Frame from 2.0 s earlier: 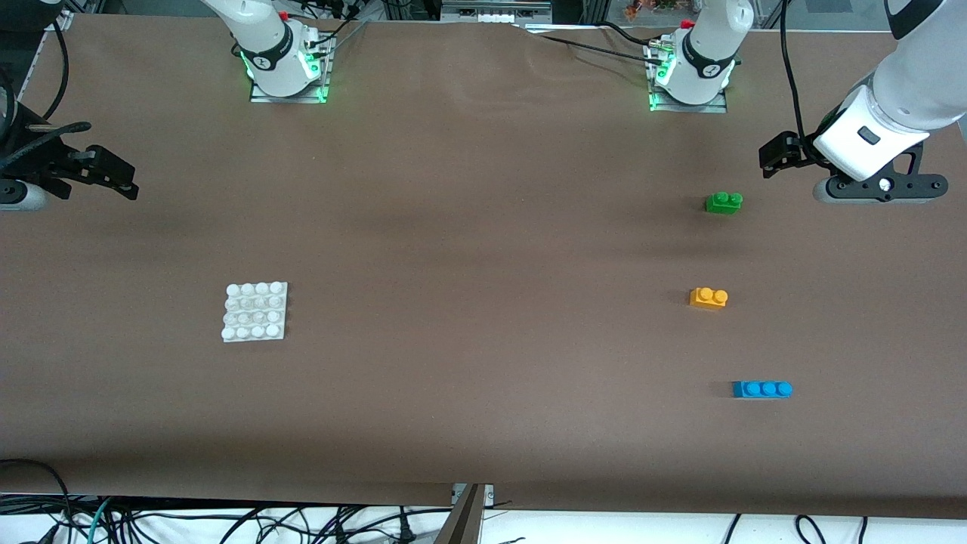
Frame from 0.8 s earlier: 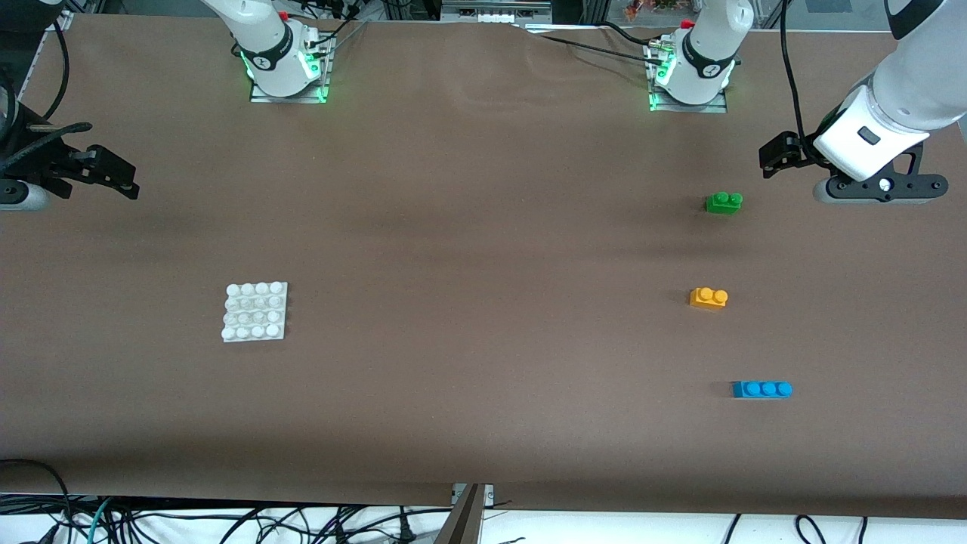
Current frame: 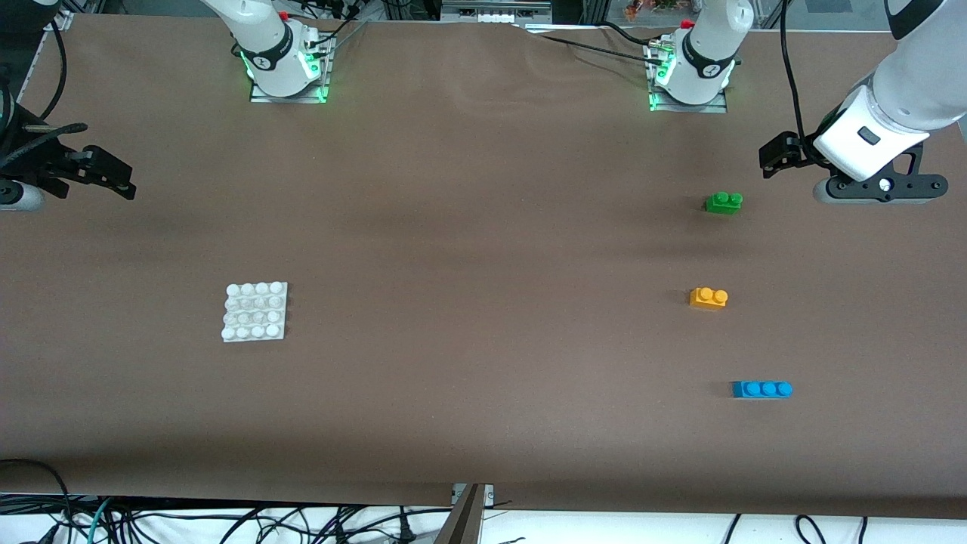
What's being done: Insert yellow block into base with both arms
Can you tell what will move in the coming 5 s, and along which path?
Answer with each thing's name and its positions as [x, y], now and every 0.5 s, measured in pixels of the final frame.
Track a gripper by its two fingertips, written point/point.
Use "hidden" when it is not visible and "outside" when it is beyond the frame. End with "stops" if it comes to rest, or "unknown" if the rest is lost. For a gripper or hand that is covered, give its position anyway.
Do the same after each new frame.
robot's right gripper: [68, 192]/[130, 194] [68, 192]/[130, 194] [68, 192]/[130, 194] [68, 192]/[130, 194] [68, 193]/[130, 194] [96, 207]/[154, 207] [129, 227]/[183, 225] [141, 264]/[191, 262] [183, 291]/[225, 290] [194, 309]/[233, 310] [202, 309]/[239, 313]

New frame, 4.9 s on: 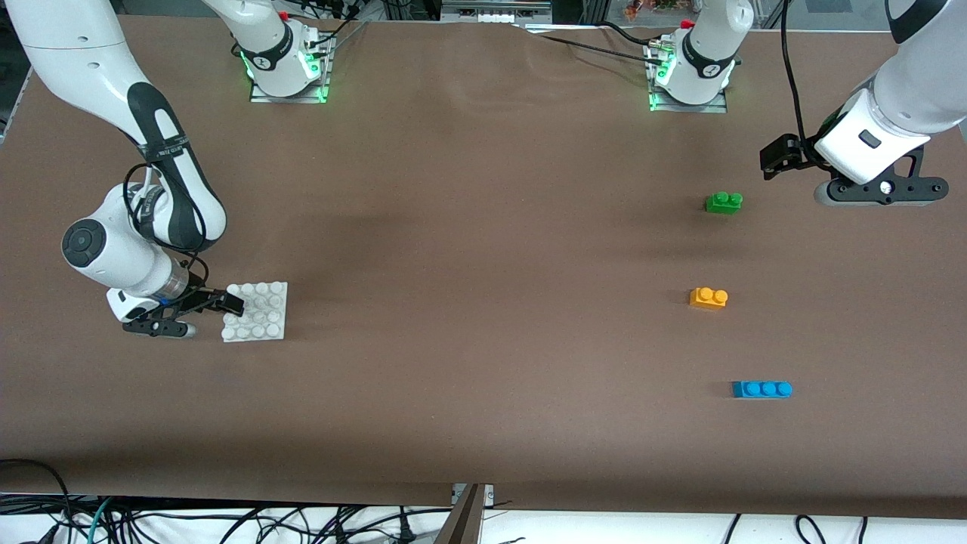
white studded base plate: [255, 311] [255, 311] [255, 311] [255, 311] [254, 312] [253, 313] [272, 318] [310, 320] [346, 318] [383, 316] [417, 310]
robot's left gripper: [768, 173]/[829, 173] [768, 173]/[829, 173] [768, 173]/[829, 173] [767, 173]/[829, 173] [756, 175]/[815, 175] [749, 191]/[807, 191] [748, 203]/[807, 203] stops
robot's right gripper: [202, 309]/[239, 312] [207, 313]/[243, 317] [212, 314]/[248, 318] [213, 316]/[249, 318] [222, 319]/[248, 320] [222, 319]/[248, 320] [240, 324]/[266, 325] [280, 327]/[306, 328] [310, 333]/[337, 333] [349, 330]/[376, 327] [386, 318]/[413, 318]

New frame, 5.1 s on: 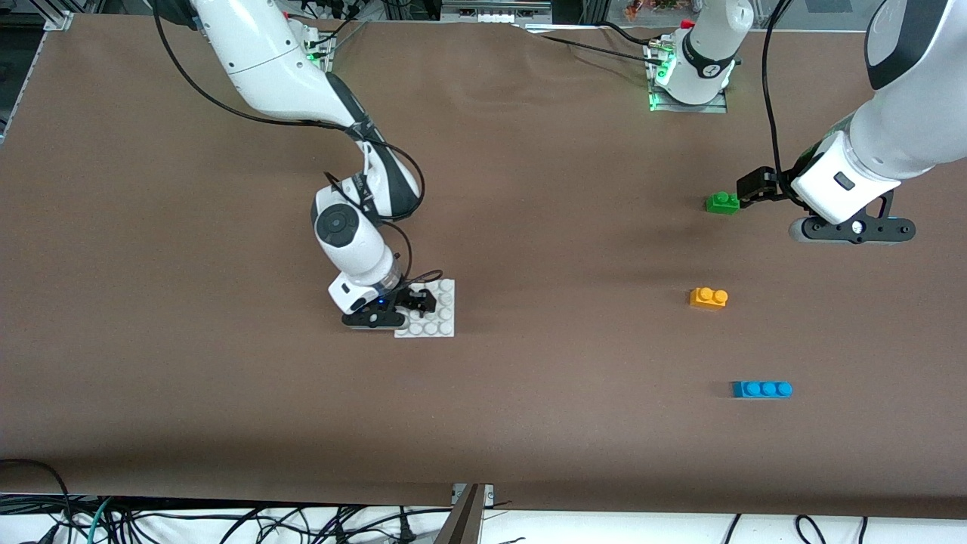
white studded base plate: [426, 308] [454, 297] [480, 286] [503, 278] stops
robot's left gripper: [744, 201]/[802, 203] [744, 201]/[802, 203] [744, 201]/[802, 203] [744, 201]/[802, 203] [743, 201]/[802, 203] [743, 201]/[802, 203] [741, 200]/[800, 202] [740, 198]/[799, 200] [727, 204]/[784, 207] [715, 255]/[767, 257] [693, 280]/[741, 283]
robot's right gripper: [395, 315]/[422, 315] [424, 303]/[451, 303] [451, 293]/[478, 293] [477, 283]/[504, 282] [477, 282]/[506, 283] [460, 285]/[495, 289] [415, 282]/[457, 286] [279, 285]/[329, 289] [147, 225]/[201, 223] [110, 185]/[168, 181] [110, 187]/[168, 184]

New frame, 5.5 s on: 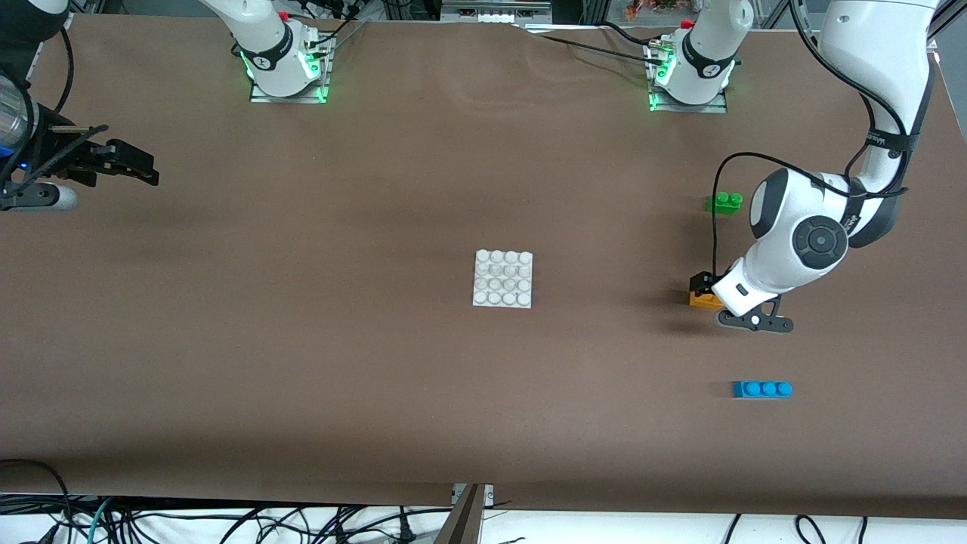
yellow block: [709, 298] [707, 297] [707, 296] [706, 296] [706, 296] [703, 298] [651, 291] [599, 285] [546, 274] [511, 265] [508, 267]
robot's left gripper: [698, 292]/[741, 297] [692, 287]/[734, 293] [688, 285]/[729, 292] [686, 289]/[726, 296] [687, 291]/[724, 297] [694, 293]/[721, 298] [684, 287]/[714, 294] [600, 279]/[629, 286] [516, 267]/[544, 271] [498, 256]/[525, 258] [493, 261]/[520, 263]

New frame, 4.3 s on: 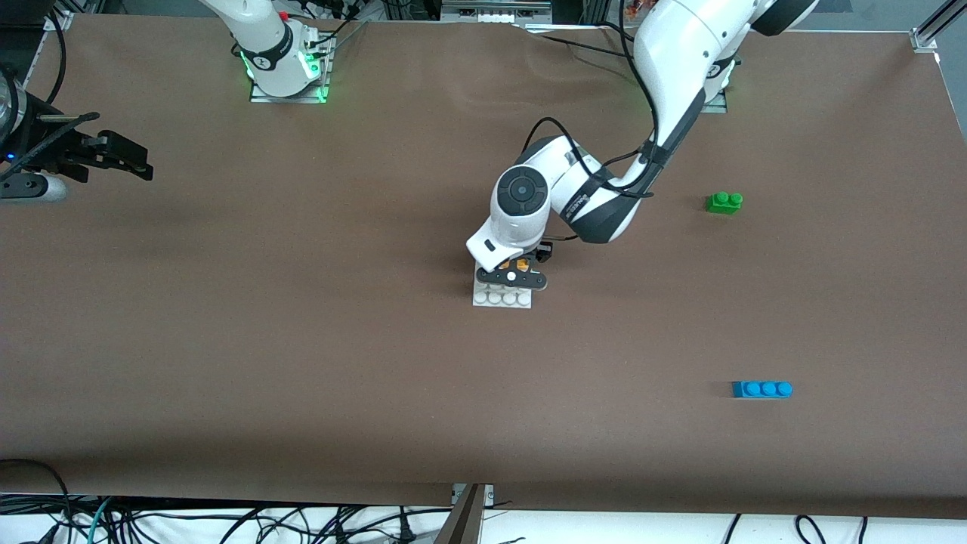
robot's left gripper: [499, 255]/[526, 259] [495, 259]/[522, 261] [493, 262]/[519, 264] [490, 263]/[516, 265] [484, 264]/[523, 267] [507, 243]/[553, 243] [598, 215]/[653, 210] [709, 176]/[769, 177] [773, 186]/[833, 186] [763, 192]/[819, 190] [778, 191]/[834, 187]

